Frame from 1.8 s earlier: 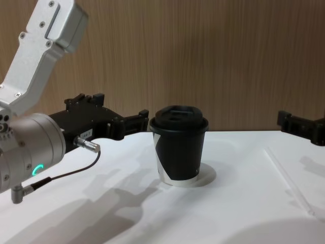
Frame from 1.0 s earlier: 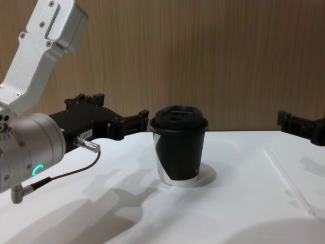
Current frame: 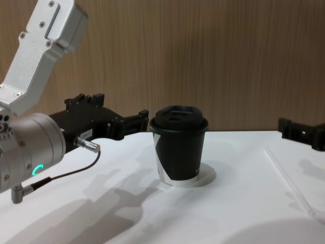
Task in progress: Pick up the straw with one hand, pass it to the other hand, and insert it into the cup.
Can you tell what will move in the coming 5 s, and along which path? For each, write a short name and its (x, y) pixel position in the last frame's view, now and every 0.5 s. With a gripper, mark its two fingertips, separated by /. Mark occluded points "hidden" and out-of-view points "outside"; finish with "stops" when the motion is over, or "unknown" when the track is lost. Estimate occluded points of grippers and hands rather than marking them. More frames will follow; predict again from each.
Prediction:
white straw: (288, 180) (288, 180) (288, 180) (288, 180) (288, 181) (285, 177) (279, 167) (274, 157) (275, 95) (273, 39) (275, 5)
right gripper: (281, 127)/(324, 123) (282, 165)/(324, 161) (286, 188)/(324, 184) (291, 198)/(324, 193) (295, 201)/(322, 197) (299, 198)/(317, 195) (300, 188)/(312, 186) (301, 178)/(308, 177) (300, 116)/(306, 115) (290, 55)/(296, 53) (278, 7)/(284, 4)

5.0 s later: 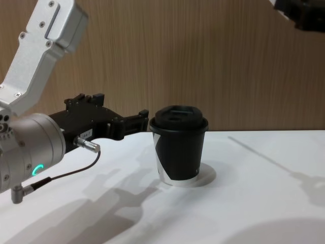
left gripper: (146, 120)/(101, 102) (146, 120)/(101, 102) (146, 115)/(101, 98) (149, 93)/(103, 82) (153, 53)/(107, 52) outside outside outside outside outside outside

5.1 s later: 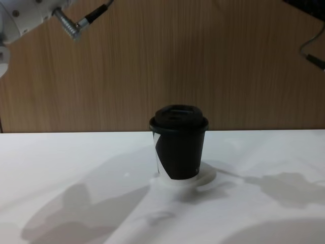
white straw: hidden hidden hidden hidden hidden hidden hidden (175, 10) (166, 15) (157, 26) (156, 36)

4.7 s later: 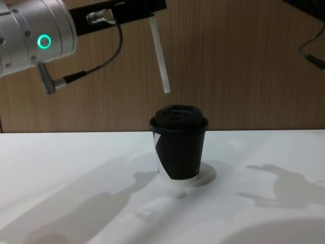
white straw: (155, 32) (157, 39) (160, 46) (162, 53) (166, 59) (169, 67) (170, 82) (166, 105) stops
left gripper: (164, 3)/(156, 3) (167, 13)/(158, 14) (169, 24)/(161, 24) (172, 34)/(164, 35) (176, 40)/(167, 41) (180, 51)/(171, 51) (184, 66)/(169, 67) (187, 73)/(144, 75) (182, 75)/(134, 78) (179, 82)/(133, 84) (176, 88)/(132, 90)

